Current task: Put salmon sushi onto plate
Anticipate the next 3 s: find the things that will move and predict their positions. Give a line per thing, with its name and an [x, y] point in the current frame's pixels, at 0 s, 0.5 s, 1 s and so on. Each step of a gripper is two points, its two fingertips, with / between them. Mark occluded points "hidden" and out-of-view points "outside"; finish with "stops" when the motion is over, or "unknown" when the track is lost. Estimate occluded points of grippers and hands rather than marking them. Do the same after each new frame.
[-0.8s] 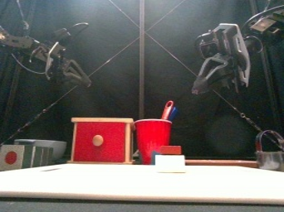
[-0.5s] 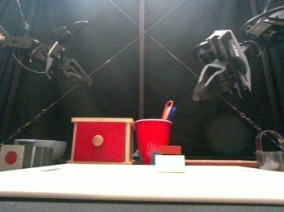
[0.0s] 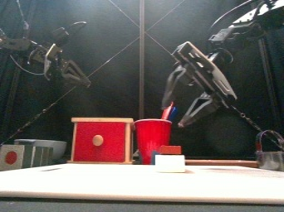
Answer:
toy salmon sushi: [170, 160] [170, 160] [167, 160] [173, 151] [196, 147] [216, 148] [213, 157]
left gripper: [88, 87]/[90, 84] [90, 81]/[92, 78] [90, 79]/[92, 77] [88, 75]/[90, 72] [89, 69]/[90, 66] [90, 61]/[92, 58] [93, 50]/[95, 46]
right gripper: [163, 108]/[180, 126] [152, 131]/[185, 148] [146, 158]/[184, 166] [155, 156]/[187, 160] [184, 151]/[208, 152] [208, 149]/[227, 150] [199, 154]/[226, 158]

